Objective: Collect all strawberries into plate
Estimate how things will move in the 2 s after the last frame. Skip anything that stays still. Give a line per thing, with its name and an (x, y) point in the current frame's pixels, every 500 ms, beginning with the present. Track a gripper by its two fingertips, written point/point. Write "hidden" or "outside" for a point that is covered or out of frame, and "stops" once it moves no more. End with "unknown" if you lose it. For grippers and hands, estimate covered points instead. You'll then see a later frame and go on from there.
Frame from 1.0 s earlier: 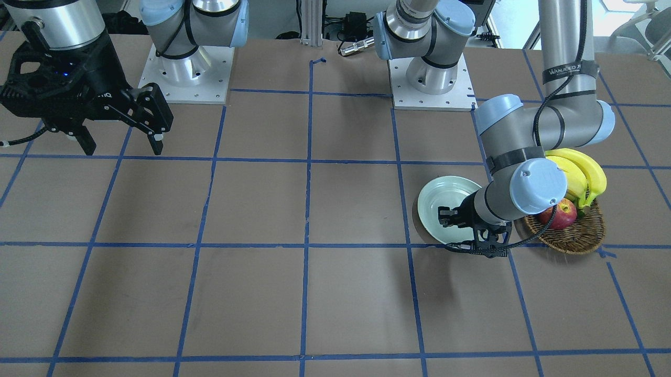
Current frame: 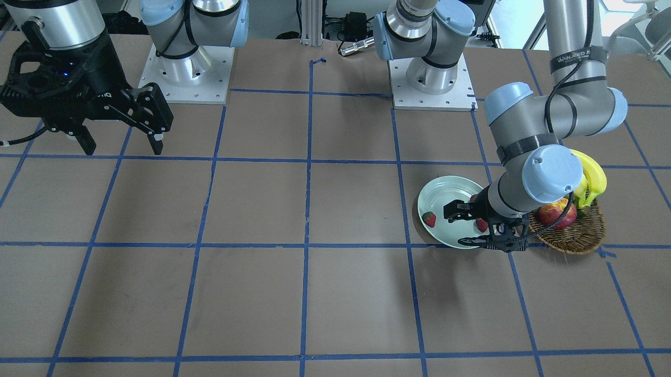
robot's left gripper: (488, 221)/(451, 219) (521, 195)/(477, 195) (515, 152)/(463, 154) (482, 134)/(430, 133) (497, 123)/(446, 124)

